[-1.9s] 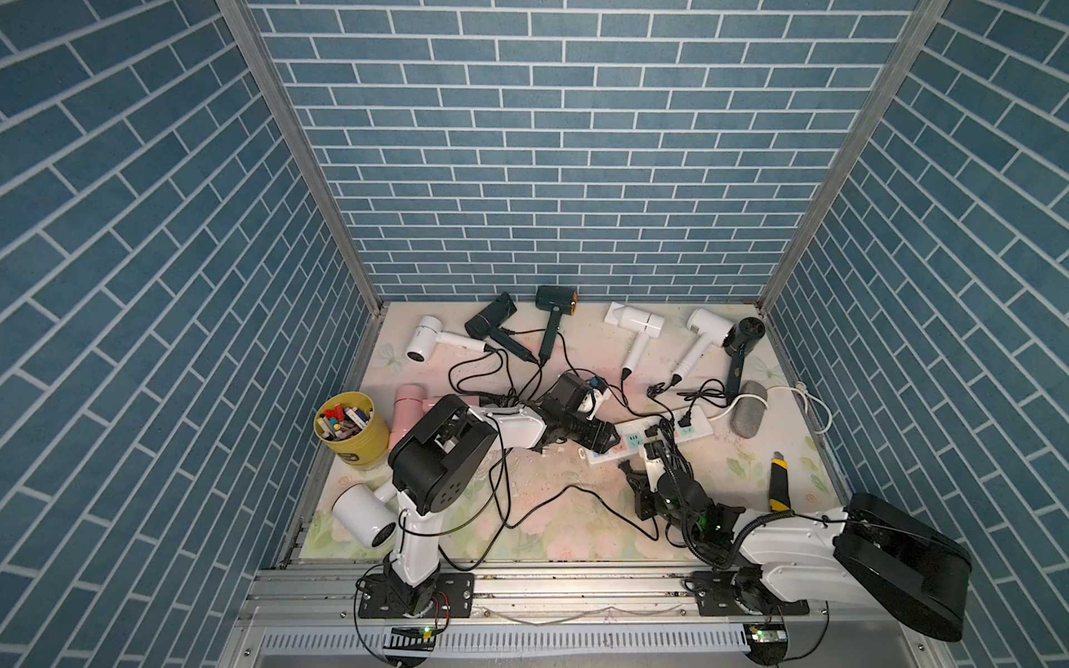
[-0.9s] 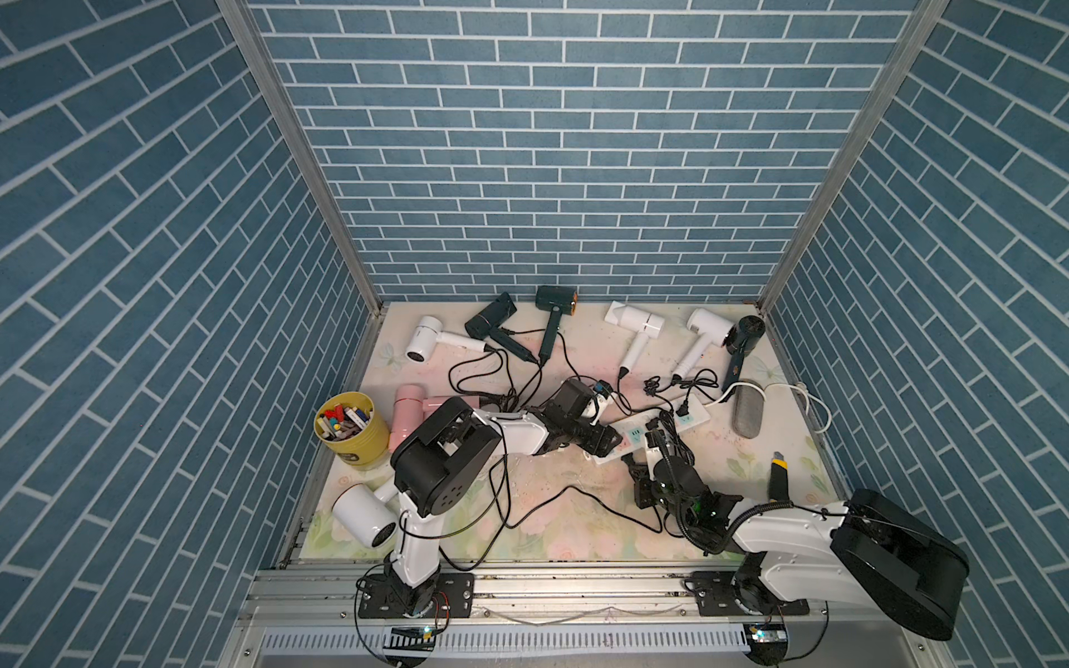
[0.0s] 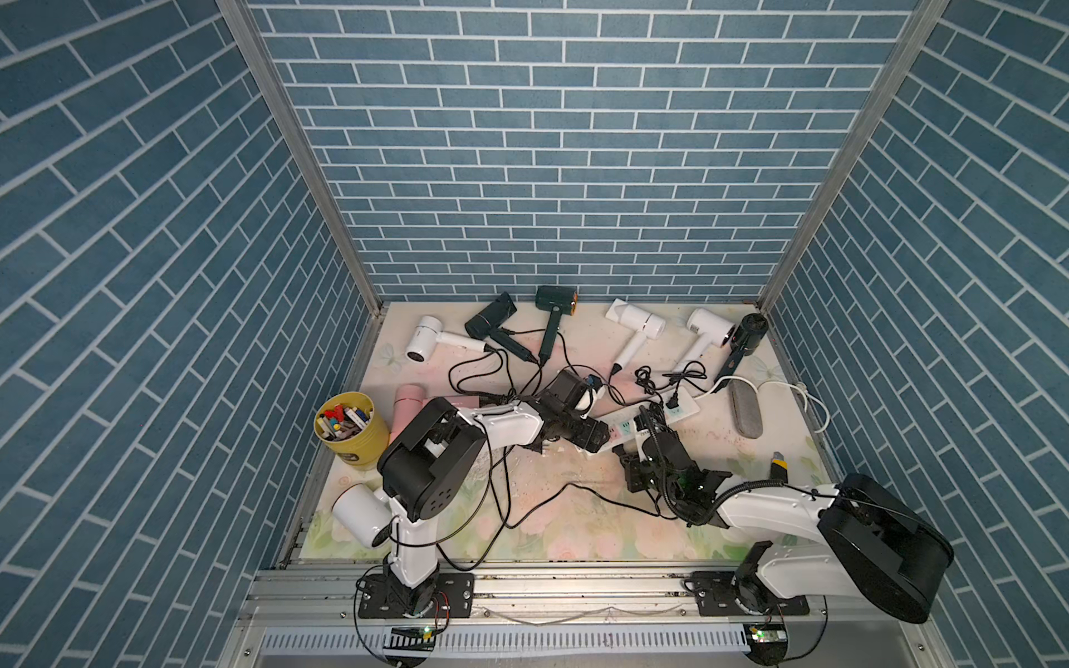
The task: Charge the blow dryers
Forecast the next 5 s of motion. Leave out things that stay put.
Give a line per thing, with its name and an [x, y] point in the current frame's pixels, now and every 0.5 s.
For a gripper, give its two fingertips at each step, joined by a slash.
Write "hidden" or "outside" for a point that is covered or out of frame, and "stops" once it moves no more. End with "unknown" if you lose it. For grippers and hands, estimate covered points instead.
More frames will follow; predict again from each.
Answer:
black two-prong plug: [534, 448] [534, 448] [534, 448] [534, 448] [534, 448] [532, 447] [528, 447] [524, 446] [529, 443] [538, 439] [558, 428]
left gripper: [600, 451]/[610, 434] [585, 429]/[593, 404] [541, 451]/[546, 411] [508, 446]/[508, 414] [484, 437]/[477, 409] [476, 434]/[466, 407] stops
right gripper: [616, 449]/[645, 441] [613, 453]/[638, 446] [613, 449]/[640, 443] [581, 450]/[604, 451] [534, 449]/[550, 461] [519, 448]/[534, 461] [515, 446]/[531, 459] [512, 445]/[528, 456] [520, 442]/[535, 452] [531, 439]/[543, 448] [552, 426]/[562, 437]

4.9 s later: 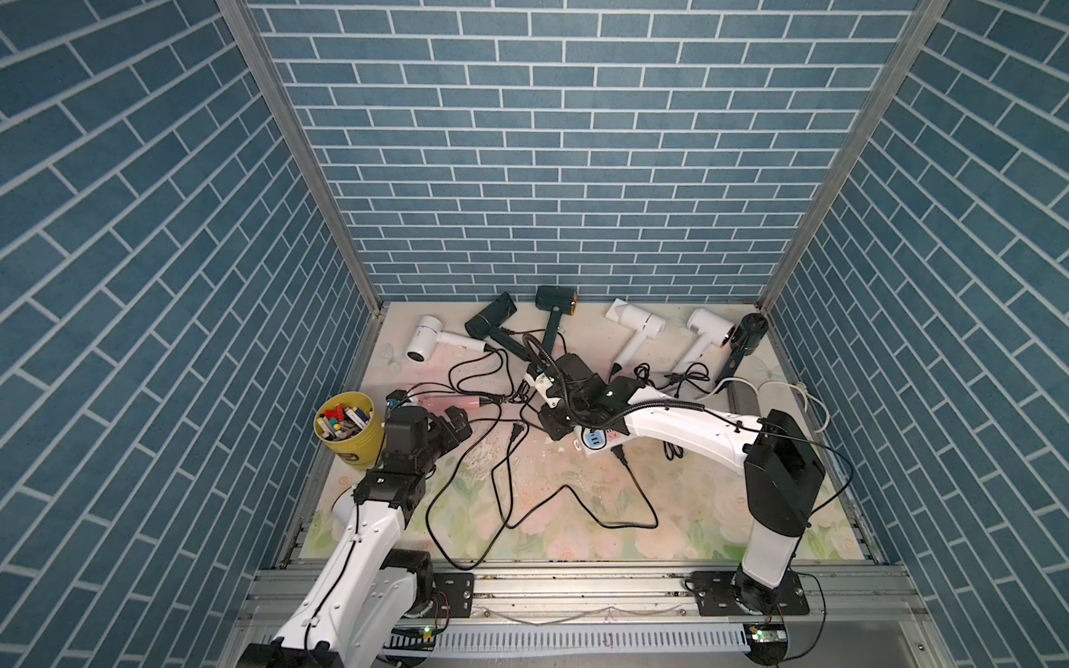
black two-prong plug: [553, 431] [580, 416] [611, 406] [608, 408] [605, 410] [602, 411] stops
left gripper: [471, 434]/[461, 407] [471, 434]/[461, 407] [473, 434]/[463, 407] [516, 416]/[506, 393] [559, 397]/[550, 379] [586, 387]/[578, 371] [589, 391]/[581, 372] [591, 396]/[585, 376] [593, 397]/[588, 379] [600, 399]/[595, 379] [605, 402]/[601, 382]
right gripper: [546, 429]/[556, 439] [575, 414]/[583, 426] [605, 404]/[613, 416] [602, 405]/[610, 418] [600, 407]/[608, 421] [597, 409]/[605, 423] [595, 411]/[603, 424] [596, 411]/[605, 424] [595, 412]/[603, 426] stops

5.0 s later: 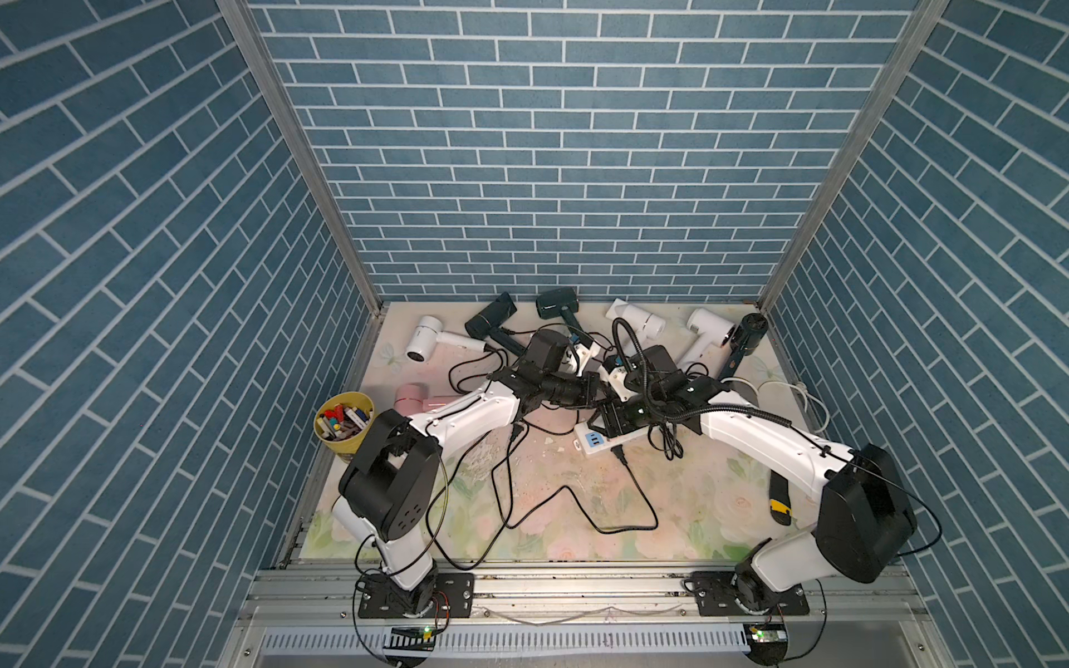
black two-prong plug: [596, 417] [602, 422] [608, 426] [623, 426] [635, 423] [631, 428] [628, 428] stops
left gripper: [605, 402]/[601, 382] [605, 405]/[603, 385] [606, 407]/[606, 387] [596, 406]/[598, 376] [556, 428]/[565, 402] [548, 419]/[555, 394] stops
right gripper: [590, 419]/[600, 431] [595, 423]/[604, 434] [601, 426]/[608, 438] [618, 424]/[625, 436] [630, 419]/[635, 434] [625, 423]/[631, 439] [621, 424]/[628, 441] [620, 426]/[626, 443] stops

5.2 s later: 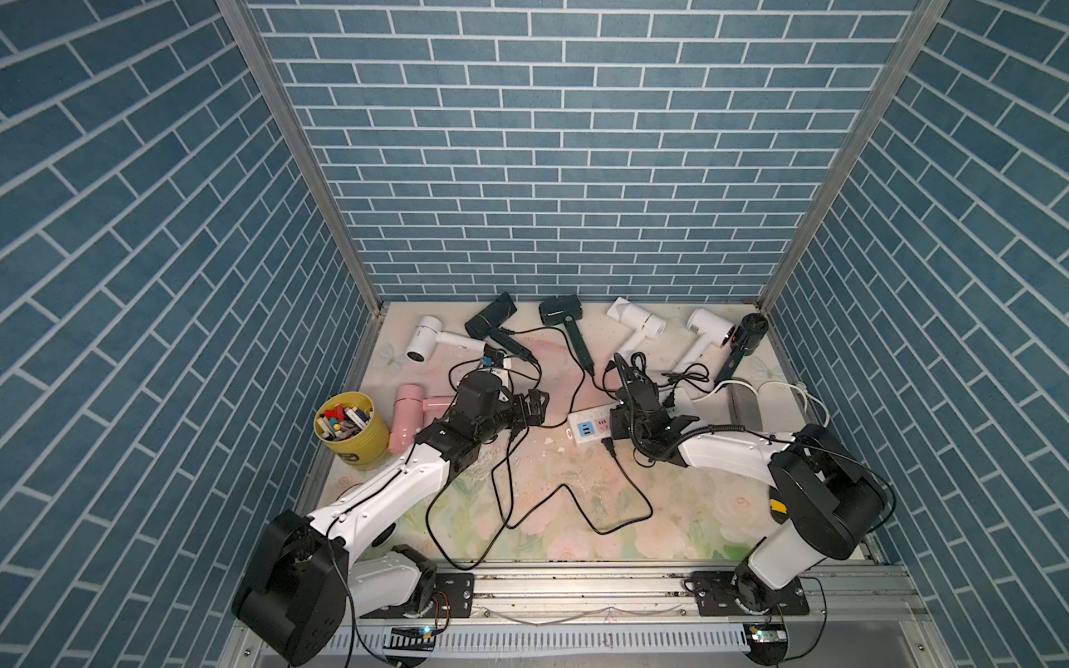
black two-prong plug: [616, 424] hidden hidden hidden hidden [648, 416] hidden hidden hidden hidden hidden
black plug with long cord: [516, 431] [516, 431] [516, 431] [516, 431] hidden hidden hidden hidden hidden [607, 432] [629, 428]
left gripper: [543, 421]/[548, 394] [526, 421]/[528, 392] [507, 418]/[502, 390] [484, 412]/[473, 389] [474, 413]/[461, 390] [465, 414]/[450, 391] [462, 414]/[447, 391] [465, 414]/[451, 391] [472, 413]/[458, 392] [482, 413]/[469, 393] [499, 416]/[491, 396]
right gripper: [611, 421]/[615, 438] [620, 434]/[625, 456] [591, 432]/[600, 452] [555, 431]/[565, 449] [527, 438]/[539, 452] [500, 446]/[513, 455] [492, 448]/[504, 456] [516, 444]/[528, 453] [557, 438]/[570, 448] [599, 433]/[612, 448] [635, 440]/[647, 467]

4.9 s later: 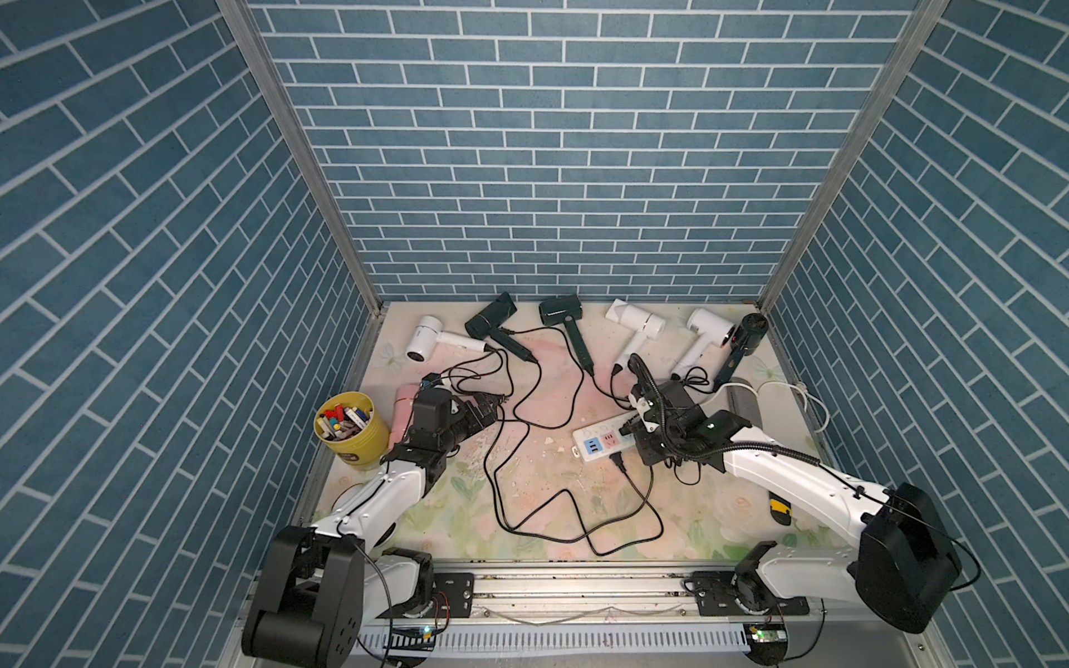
left gripper: [498, 416]/[489, 396] [504, 417]/[499, 396] [593, 449]/[593, 423] [623, 474]/[618, 449] [616, 443]/[609, 421] [608, 400]/[602, 380] [613, 395]/[611, 375] [605, 406]/[603, 387] stops
right gripper: [635, 436]/[646, 463] [636, 454]/[650, 483] [641, 458]/[653, 486] [641, 459]/[653, 488] [634, 456]/[644, 484] [628, 450]/[638, 479] stops

